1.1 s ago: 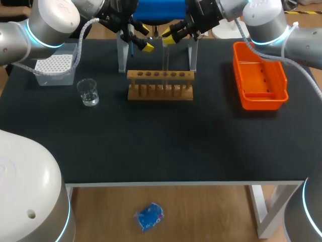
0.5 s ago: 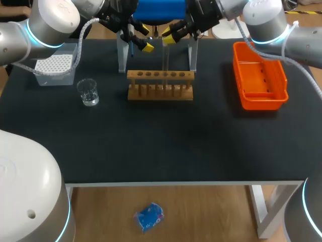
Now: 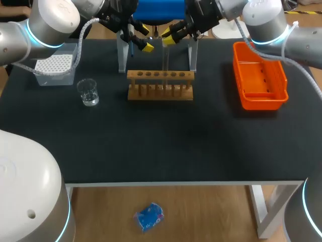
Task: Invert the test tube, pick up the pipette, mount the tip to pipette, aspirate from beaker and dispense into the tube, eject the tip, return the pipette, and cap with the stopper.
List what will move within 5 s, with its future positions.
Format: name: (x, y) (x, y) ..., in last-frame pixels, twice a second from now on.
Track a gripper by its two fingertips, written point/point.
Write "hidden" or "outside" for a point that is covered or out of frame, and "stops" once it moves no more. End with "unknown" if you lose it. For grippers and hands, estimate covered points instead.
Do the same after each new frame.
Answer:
robot's right gripper: (162, 42)/(161, 39) (161, 42)/(161, 39) (162, 42)/(161, 38) (162, 44)/(162, 41) (162, 45)/(162, 42) (163, 46)/(162, 43) (162, 47)/(162, 44) (163, 48)/(162, 45) (163, 50)/(162, 45) (164, 53)/(160, 37) (165, 45)/(161, 31)

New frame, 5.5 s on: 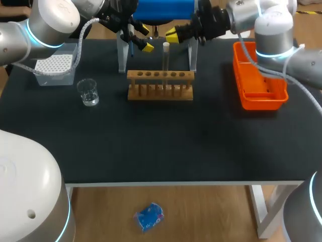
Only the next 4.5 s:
robot's right gripper: (164, 39)/(164, 37) (163, 38)/(163, 38) (162, 39)/(162, 39) (161, 41)/(161, 41) (161, 43)/(161, 43) (160, 43)/(160, 43) (161, 42)/(160, 42) (164, 35)/(164, 34) (179, 38)/(175, 26) (197, 50)/(196, 33)

